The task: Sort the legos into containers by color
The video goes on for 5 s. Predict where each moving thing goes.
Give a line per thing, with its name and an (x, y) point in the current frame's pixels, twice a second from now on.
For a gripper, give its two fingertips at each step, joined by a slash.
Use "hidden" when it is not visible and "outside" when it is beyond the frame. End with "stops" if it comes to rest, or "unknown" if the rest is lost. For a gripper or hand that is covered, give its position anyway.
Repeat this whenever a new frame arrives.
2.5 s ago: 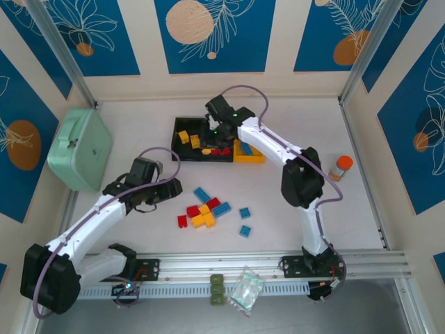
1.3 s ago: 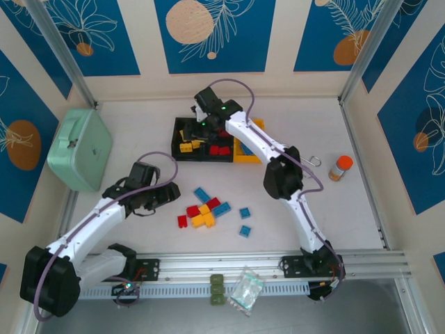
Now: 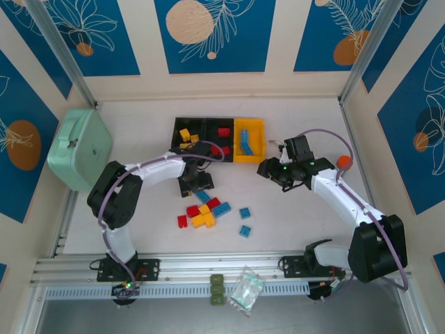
long blue lego brick: (202, 195) (206, 193) (208, 180) (228, 146) (243, 138) (250, 139) (253, 141) stops
small blue lego brick: (245, 213) (245, 213) (245, 213) (245, 213) (245, 213) (245, 213) (245, 213) (245, 213) (245, 213) (246, 202) (249, 159)
robot's left gripper: (192, 194)/(208, 190) (201, 190)/(208, 188) (203, 175)/(209, 173) (224, 138)/(229, 136) (243, 132)/(249, 131) (248, 132)/(259, 131) (241, 132)/(254, 132) (210, 168)/(223, 167) (193, 187)/(206, 185) (193, 186)/(206, 183) (195, 184)/(208, 180)
robot's right gripper: (261, 172)/(271, 177) (263, 175)/(274, 181) (264, 175)/(274, 181) (265, 175)/(275, 180) (267, 179)/(277, 185) (272, 179)/(281, 185) (270, 180)/(280, 186) (251, 193)/(265, 195) (240, 210)/(254, 208) (240, 204)/(248, 203) (246, 151)/(253, 151)

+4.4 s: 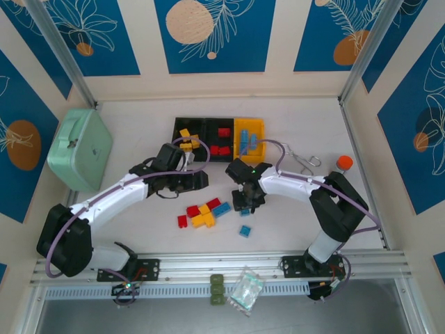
small blue lego brick: (245, 211) (249, 168) (251, 144) (252, 148) (253, 150) hidden (253, 150) stops
red lego brick: (182, 221) (182, 221) (182, 221) (182, 221) (182, 221) (182, 221) (183, 221) (183, 221) (178, 219) (181, 203) (200, 173)
robot's left gripper: (193, 185)/(206, 183) (195, 184)/(208, 180) (195, 184)/(207, 180) (193, 184)/(206, 180) (191, 188)/(204, 184) (176, 204)/(190, 200) (171, 222)/(185, 220) (177, 219)/(190, 217) (175, 219)/(183, 218) (177, 193)/(185, 192) (206, 152)/(214, 152)
robot's right gripper: (241, 207)/(248, 206) (244, 165)/(251, 165) (244, 132)/(251, 133) (246, 143)/(256, 143) (244, 137)/(257, 138) (251, 164)/(264, 165) (245, 174)/(256, 175) (239, 191)/(249, 191) (238, 191)/(249, 191) (236, 187)/(246, 187) (242, 177)/(252, 180)

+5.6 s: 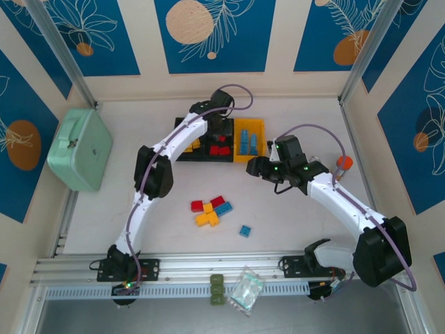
red lego brick: (197, 206) (197, 206) (197, 206) (197, 206) (197, 207) (192, 208) (188, 209) (186, 209) hidden hidden (216, 135)
robot's left gripper: (218, 132)/(226, 132) (216, 133)/(229, 133) (208, 141)/(222, 140) (186, 195)/(202, 195) (187, 205)/(203, 204) (181, 204)/(196, 204) (180, 208)/(197, 206) (182, 206)/(191, 206) (196, 167)/(205, 167) (214, 135)/(222, 136) (208, 132)/(219, 134)
robot's right gripper: (249, 168)/(261, 172) (250, 168)/(262, 172) (250, 169)/(263, 172) (240, 180)/(253, 181) (240, 182)/(252, 183) (239, 181)/(252, 183) (240, 183)/(252, 185) stops

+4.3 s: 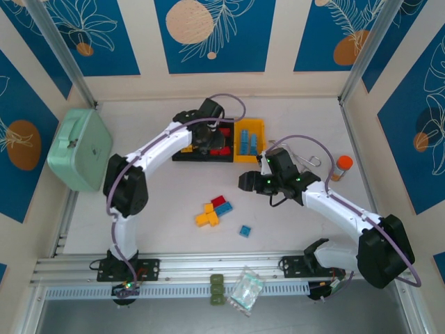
small blue lego brick: (245, 231) (245, 231) (245, 231) (245, 231) (245, 231) (245, 231) (245, 231) hidden hidden (252, 144) (252, 147)
robot's left gripper: (209, 145)/(218, 145) (211, 131)/(219, 132) (208, 132)/(220, 134) (199, 140)/(214, 141) (180, 189)/(196, 187) (180, 199)/(195, 196) (181, 201)/(195, 198) (181, 201)/(196, 198) (188, 191)/(202, 187) stops
robot's right gripper: (241, 184)/(253, 186) (242, 182)/(254, 184) (243, 184)/(255, 186) (243, 180)/(256, 182) (230, 192)/(244, 191) (237, 223)/(255, 221) (242, 234)/(256, 233) (247, 219)/(254, 219) (246, 161)/(252, 162) (248, 142)/(255, 143) (248, 145)/(259, 146)

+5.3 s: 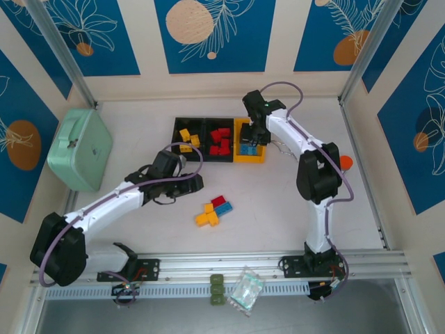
yellow lego brick: (202, 220) hidden hidden hidden hidden hidden hidden hidden (195, 131) stops
robot's left gripper: (187, 189)/(201, 185) (186, 187)/(200, 184) (191, 207)/(206, 214) (198, 215)/(208, 226) (199, 217)/(204, 222) (189, 193)/(195, 196) (182, 155)/(189, 155) (187, 131)/(193, 131) (187, 130)/(197, 130) (182, 133)/(194, 132) (171, 177)/(184, 175)
robot's right gripper: (246, 143)/(257, 143) (247, 159)/(259, 160) (254, 176)/(266, 180) (261, 183)/(270, 189) (261, 182)/(270, 188) (246, 190)/(256, 195) (230, 180)/(241, 183) (233, 179)/(244, 183) (235, 179)/(246, 183) (232, 182)/(245, 185) (219, 195)/(233, 192)

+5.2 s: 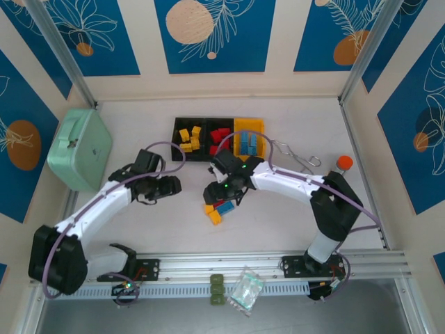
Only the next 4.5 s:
small yellow lego brick: (209, 208) (209, 208) (204, 211) (202, 206) (197, 170) (191, 147) (186, 147) (186, 151) stops
robot's left gripper: (164, 192)/(177, 188) (159, 204)/(172, 198) (157, 207)/(170, 201) (157, 209)/(170, 202) (164, 203)/(176, 196) (166, 195)/(178, 188) (166, 195)/(178, 188) (168, 195)/(179, 188) (177, 199)/(189, 193) (180, 204)/(193, 198)
robot's right gripper: (210, 201)/(224, 197) (203, 207)/(216, 203) (197, 210)/(208, 205) (199, 209)/(205, 206) (195, 166)/(200, 165) (185, 137)/(190, 137) (182, 132)/(193, 133) (189, 134)/(200, 134) (223, 167)/(235, 167) (219, 191)/(237, 186)

